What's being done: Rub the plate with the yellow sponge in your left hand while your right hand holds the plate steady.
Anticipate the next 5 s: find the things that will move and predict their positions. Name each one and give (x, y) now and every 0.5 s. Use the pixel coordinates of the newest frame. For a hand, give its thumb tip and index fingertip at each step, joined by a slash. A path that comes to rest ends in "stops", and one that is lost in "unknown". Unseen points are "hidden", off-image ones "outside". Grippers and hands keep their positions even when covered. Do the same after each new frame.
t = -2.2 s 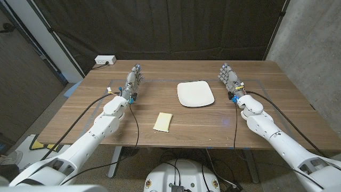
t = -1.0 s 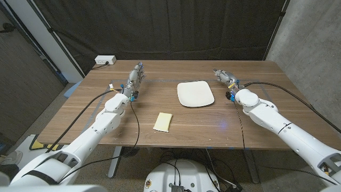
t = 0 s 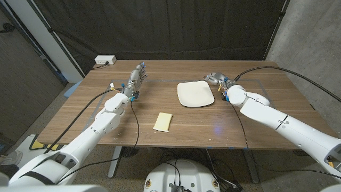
left robot hand: (141, 68)/(144, 62) (141, 68)/(144, 62) (142, 68)/(145, 62) (144, 67)/(147, 61) (146, 66)/(150, 60) (149, 69)/(153, 61) (154, 75)/(158, 65) (159, 81)/(163, 69) (154, 93)/(162, 79) (152, 104)/(161, 91) (152, 111)/(163, 99)
right robot hand: (207, 81)/(204, 77) (204, 84)/(203, 82) (202, 88)/(203, 87) (201, 91)/(203, 89) (201, 95)/(204, 92) (201, 96)/(204, 93) (200, 96)/(203, 93) (199, 95)/(202, 93) (197, 95)/(201, 92) stops

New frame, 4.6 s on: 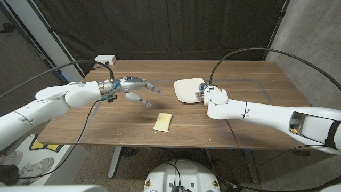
yellow sponge: (163, 122) (163, 122) (163, 122) (163, 122) (163, 122) (163, 122) (165, 122) (164, 122) (162, 121) (160, 119) (162, 101)
left robot hand: (151, 106)/(161, 93) (153, 113)/(164, 100) (154, 119)/(166, 107) (155, 125)/(168, 114) (156, 128)/(170, 119) (156, 130)/(170, 122) (158, 130)/(170, 124) (159, 128)/(169, 124) (158, 125)/(165, 124) (157, 122)/(163, 122) (159, 104)/(165, 103)

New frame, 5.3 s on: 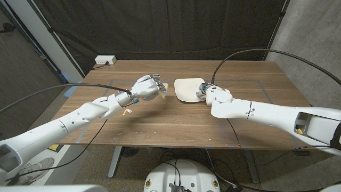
yellow sponge: (163, 90) (166, 79) (172, 73) (176, 74) (180, 76) (181, 80) (182, 84) (184, 89) (186, 94) (187, 100) (184, 97)
left robot hand: (159, 93)/(166, 92) (163, 82)/(169, 80) (168, 75)/(175, 74) (173, 76)/(180, 75) (177, 78)/(184, 77) (178, 82)/(185, 81) (180, 87)/(186, 85) (182, 92)/(188, 90) (184, 97)/(191, 95) (185, 103)/(191, 101) (181, 100)/(188, 97)

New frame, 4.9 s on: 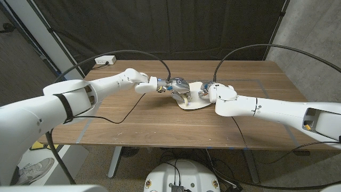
yellow sponge: (184, 98) (181, 90) (178, 86) (181, 90) (184, 95) (184, 94) (183, 91) (181, 81) (173, 72) (163, 72) (157, 77)
left robot hand: (182, 101)/(189, 99) (178, 93)/(184, 91) (175, 89)/(182, 86) (178, 93)/(185, 91) (181, 98)/(188, 95) (180, 96)/(188, 93) (179, 93)/(187, 90) (177, 84)/(184, 80) (168, 75)/(176, 71) (158, 75)/(166, 71) (152, 80)/(160, 76)
right robot hand: (199, 93)/(203, 93) (199, 94)/(203, 93) (196, 91)/(201, 90) (196, 91)/(201, 90) (197, 91)/(201, 89) (198, 90)/(202, 89) (198, 90)/(202, 89) (198, 90)/(202, 89) (198, 91)/(202, 89) (198, 91)/(202, 88) (196, 87)/(199, 82)

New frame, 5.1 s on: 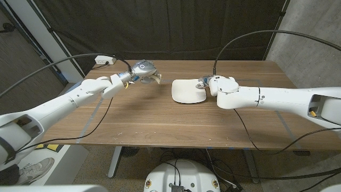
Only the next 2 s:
yellow sponge: (156, 78) (152, 81) (150, 86) (151, 89) (152, 91)
left robot hand: (151, 81)/(159, 77) (149, 83)/(155, 79) (151, 86)/(153, 79) (154, 81)/(156, 71) (156, 76)/(158, 63)
right robot hand: (196, 86)/(199, 81) (196, 81)/(200, 75) (199, 79)/(201, 73) (198, 77)/(203, 71) (198, 75)/(204, 70)

